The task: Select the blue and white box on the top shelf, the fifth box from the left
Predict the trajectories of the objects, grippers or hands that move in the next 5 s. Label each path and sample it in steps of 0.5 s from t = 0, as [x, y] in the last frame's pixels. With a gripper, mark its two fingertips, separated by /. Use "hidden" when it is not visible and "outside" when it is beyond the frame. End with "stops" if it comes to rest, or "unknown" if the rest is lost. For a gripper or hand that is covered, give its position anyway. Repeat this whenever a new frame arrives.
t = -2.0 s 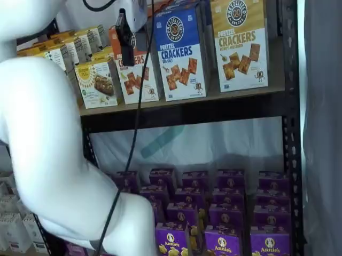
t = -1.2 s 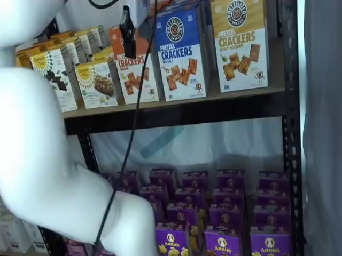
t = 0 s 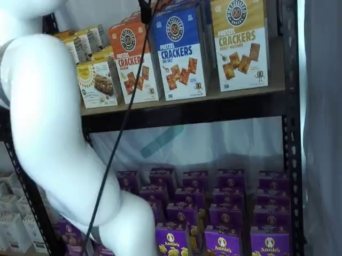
robot gripper: [146, 22]/[157, 9] [153, 24]/[163, 11] [157, 25]/[167, 11] [159, 25]/[168, 11] [159, 22]/[169, 9] [160, 19]/[170, 7] [161, 17]/[171, 5] [166, 23]/[175, 10] [165, 25]/[174, 10] [163, 17]/[172, 5] [163, 10]/[172, 1]

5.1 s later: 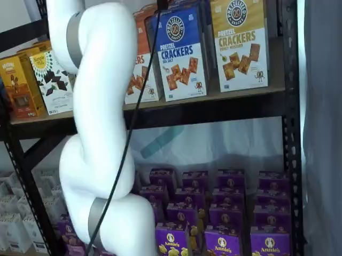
robot gripper: [163, 9]/[172, 1] [163, 11]/[172, 1] [163, 13]/[172, 2] [164, 18]/[173, 6] [165, 23]/[174, 9] [165, 24]/[174, 10] [165, 23]/[174, 10] [167, 26]/[175, 12] [169, 31]/[177, 17] [170, 35]/[178, 20] [171, 35]/[178, 24]

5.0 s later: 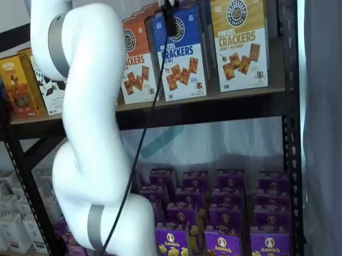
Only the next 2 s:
blue and white pretzel crackers box: [181, 54] [181, 54] [175, 54] [169, 54] [166, 54]
robot gripper: [172, 35]/[177, 24] [172, 34]/[176, 28] [166, 33]/[171, 27] [160, 32]/[165, 26] [157, 31]/[162, 25]

